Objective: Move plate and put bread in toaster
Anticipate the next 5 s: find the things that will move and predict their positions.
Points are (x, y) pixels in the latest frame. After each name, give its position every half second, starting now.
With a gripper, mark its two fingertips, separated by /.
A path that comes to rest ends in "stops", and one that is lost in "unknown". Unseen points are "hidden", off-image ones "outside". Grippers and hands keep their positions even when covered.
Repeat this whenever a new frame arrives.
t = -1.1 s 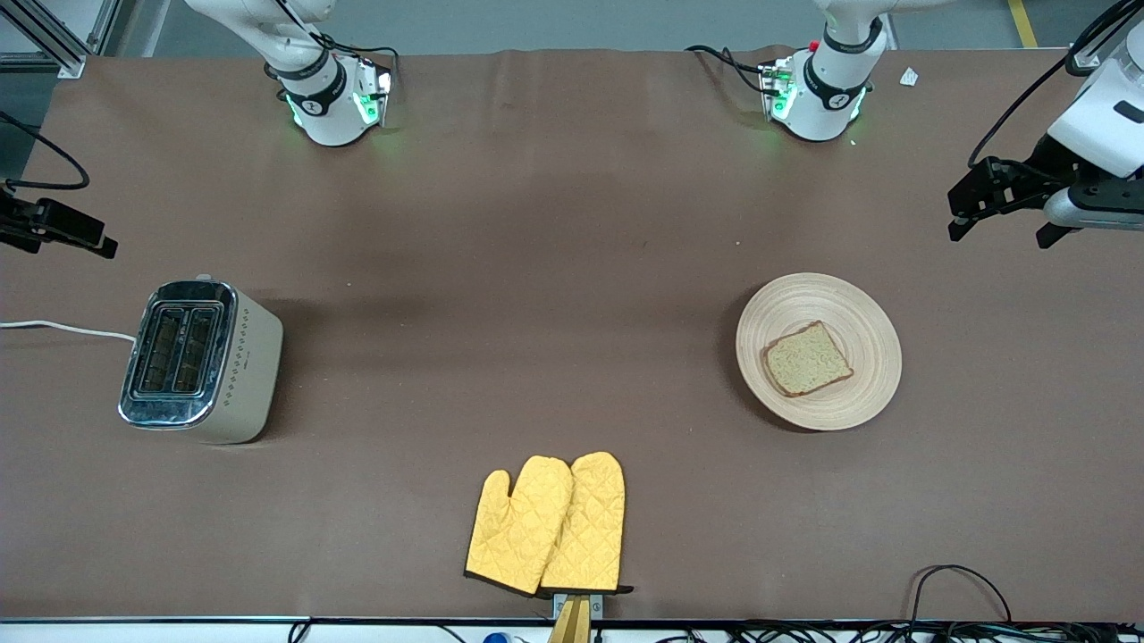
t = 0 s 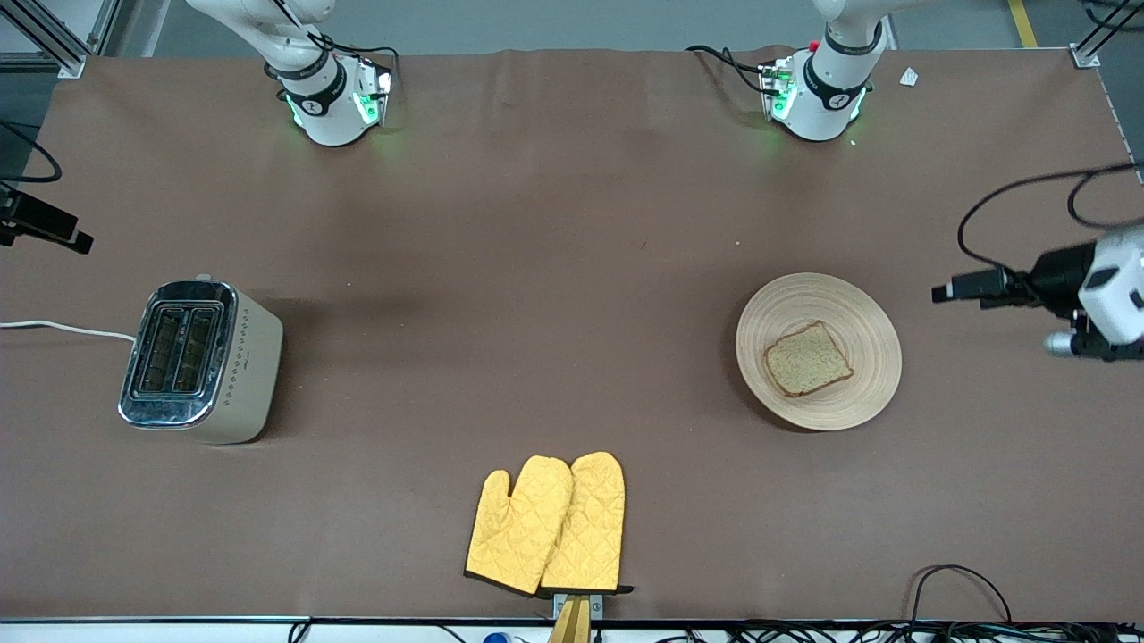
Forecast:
round wooden plate: (819, 352) (819, 352) (818, 352) (806, 350) (748, 338) (586, 342) (469, 334) (449, 325) stops
slice of bread: (808, 359) (808, 359) (807, 359) (793, 357) (734, 345) (573, 351) (458, 343) (438, 332) stops
robot's left gripper: (935, 298)/(978, 304) (916, 358)/(937, 368) (883, 367)/(896, 381) (881, 373)/(884, 376) (832, 373)/(833, 376) (638, 378)/(640, 380) (515, 344)/(518, 345) (530, 369)/(545, 375) (697, 396)/(724, 415) (821, 407)/(865, 442) (921, 327)/(996, 353)
robot's right gripper: (17, 240)/(88, 247) (28, 247)/(99, 253) (27, 247)/(98, 253) (27, 246)/(98, 253) (36, 247)/(107, 253) (162, 295)/(223, 299) (239, 339)/(291, 346) (315, 342)/(362, 348) (377, 332)/(414, 331) (377, 338)/(407, 337) (382, 338)/(406, 338)

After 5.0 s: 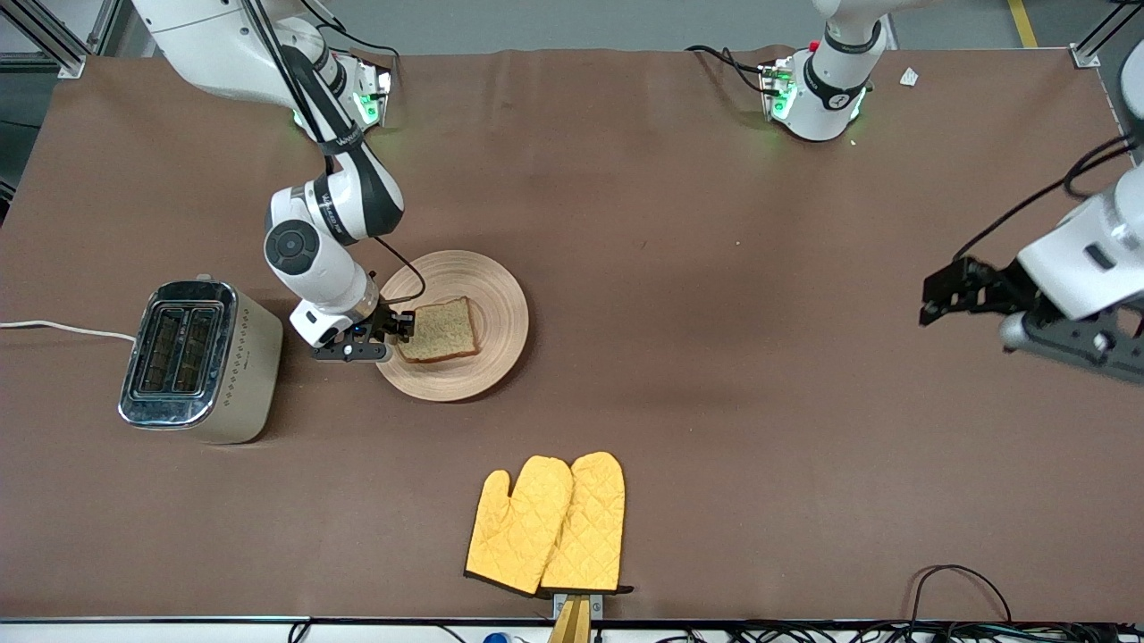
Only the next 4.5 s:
slice of bread: (438, 332) (438, 332) (438, 332) (406, 330) (313, 325) (220, 320) hidden hidden (184, 352) (184, 352)
robot's left gripper: (927, 318)/(1004, 342) (1000, 286)/(1077, 296) (973, 236)/(1055, 243) (963, 222)/(1040, 225) (970, 226)/(1046, 226) stops
robot's right gripper: (382, 339)/(406, 338) (387, 340)/(404, 339) (389, 341)/(406, 341) (398, 343)/(403, 343) (341, 330)/(343, 330) (175, 315)/(177, 316) (96, 332)/(99, 333) (118, 355)/(120, 356) (163, 364)/(189, 367) (139, 352)/(202, 373)

